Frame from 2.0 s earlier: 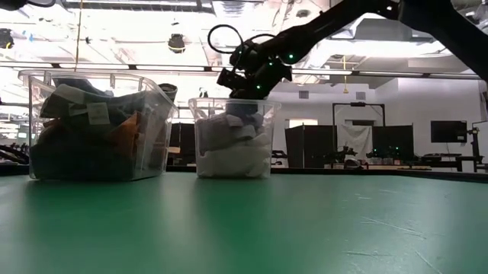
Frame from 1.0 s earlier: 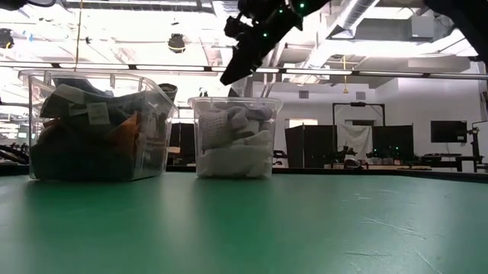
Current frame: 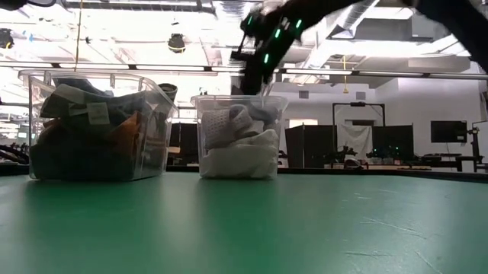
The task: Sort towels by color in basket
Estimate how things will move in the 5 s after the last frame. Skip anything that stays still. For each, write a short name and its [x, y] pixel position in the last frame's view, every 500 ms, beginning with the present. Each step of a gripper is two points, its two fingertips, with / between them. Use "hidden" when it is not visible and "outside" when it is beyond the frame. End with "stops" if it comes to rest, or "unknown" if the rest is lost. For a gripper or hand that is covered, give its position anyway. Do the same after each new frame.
clear bin of dark towels: [99, 126] [99, 126] [99, 126] [99, 126] [107, 129] [126, 134] [138, 136] stops
robot's left gripper: outside [159, 7]/[159, 7] [145, 15]/[142, 14] [101, 68]/[88, 64] [100, 98]/[87, 99] [116, 108]/[107, 114] [132, 104]/[127, 110] [147, 52]/[145, 54] [137, 54]/[137, 55] [135, 56]/[135, 58] [130, 62]/[129, 62]
robot's right gripper: [234, 108]/[239, 108] [233, 84]/[235, 86] [247, 54]/[250, 55] [251, 52]/[255, 55] [251, 52]/[254, 55] [250, 52]/[254, 55] [259, 62]/[262, 65] [288, 108]/[292, 107] [299, 93]/[304, 90] [283, 129]/[287, 125] [274, 122]/[277, 119]

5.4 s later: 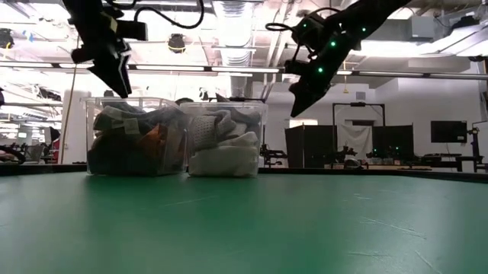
robot's left gripper: [130, 93]/[127, 96] [139, 99]/[137, 104] [152, 48]/[154, 50] [156, 56]/[157, 59] [156, 30]/[154, 28] [151, 11]/[150, 8] [143, 23]/[142, 19] [131, 33]/[128, 30] [101, 14]/[98, 12] [100, 21]/[98, 19] [84, 80]/[82, 79]
robot's right gripper: [290, 116]/[295, 113] [281, 110]/[285, 108] [276, 127]/[281, 125] [258, 124]/[261, 122] [290, 82]/[293, 83] [330, 37]/[331, 41] [363, 31]/[362, 37] [383, 30]/[381, 36] [387, 27]/[383, 36] [386, 36]/[382, 45] [386, 49]/[382, 57]

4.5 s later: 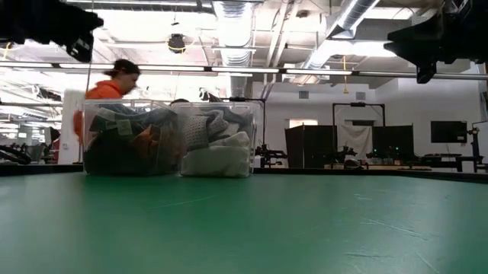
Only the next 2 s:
robot's left gripper: [100, 21]/[98, 19] [84, 80]/[82, 79] stops
robot's right gripper: [386, 36]/[382, 45] [386, 49]/[382, 57] [388, 70]/[385, 77] [389, 76]/[386, 82] [389, 76]/[386, 82]

